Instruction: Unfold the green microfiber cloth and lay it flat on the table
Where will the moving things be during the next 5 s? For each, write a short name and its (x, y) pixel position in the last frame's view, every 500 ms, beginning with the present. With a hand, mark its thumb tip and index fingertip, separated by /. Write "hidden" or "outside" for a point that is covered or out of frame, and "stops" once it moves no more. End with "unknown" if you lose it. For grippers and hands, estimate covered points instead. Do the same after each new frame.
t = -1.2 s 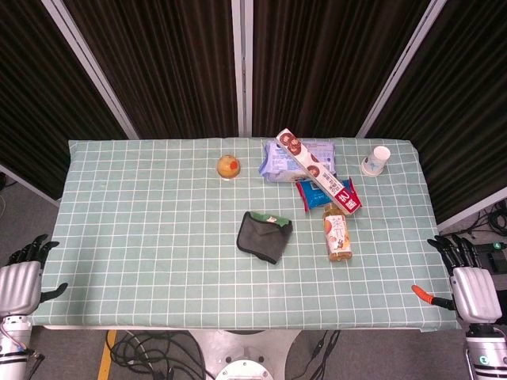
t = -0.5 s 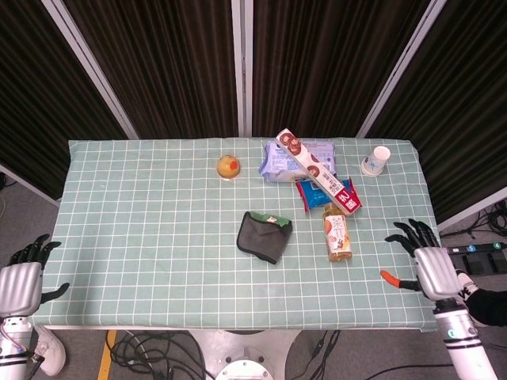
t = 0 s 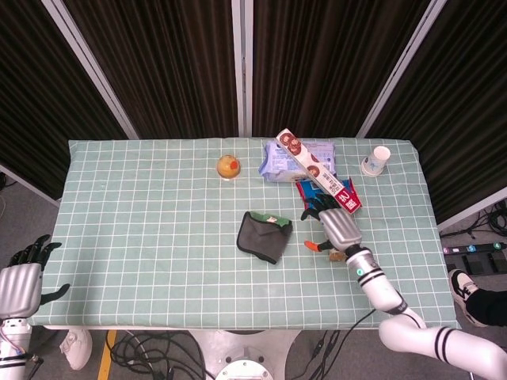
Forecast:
green and gray microfiber cloth: (265, 236) (259, 234) (251, 231) (233, 215) (225, 209) (220, 212) (216, 213) (218, 213) (220, 219) (219, 209) (214, 194)
left robot hand: (70, 285)/(61, 244) (86, 274)/(78, 234) (107, 261)/(101, 223) (145, 234)/(139, 201) (169, 225)/(161, 196) (185, 228)/(180, 204) (197, 233)/(193, 210) (204, 233)/(199, 215) (198, 234)/(196, 222) (177, 211)/(176, 203) (161, 192)/(157, 187)
right robot hand: (305, 242)/(302, 219) (276, 228)/(272, 209) (250, 213)/(246, 200) (228, 193)/(223, 181) (217, 185)/(212, 174) (208, 190)/(203, 179) (202, 191)/(197, 181) (206, 191)/(202, 181) (221, 195)/(217, 185) (235, 186)/(233, 175) (241, 180)/(240, 171)

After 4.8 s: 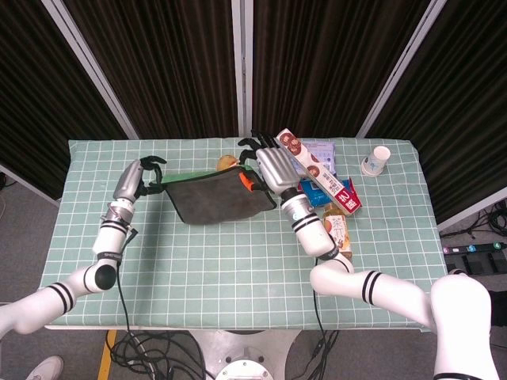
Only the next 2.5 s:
green and gray microfiber cloth: (219, 196) (205, 191) (216, 217) (221, 229) (222, 235) (222, 235)
left robot hand: (162, 188)/(159, 182) (159, 198)/(154, 193) (166, 249)/(164, 241) (170, 266)/(174, 247) (156, 264)/(161, 228) (106, 249)/(103, 211)
right robot hand: (241, 173)/(241, 164) (241, 191)/(239, 181) (249, 240)/(243, 230) (256, 261)/(247, 242) (280, 273)/(268, 230) (346, 246)/(340, 212)

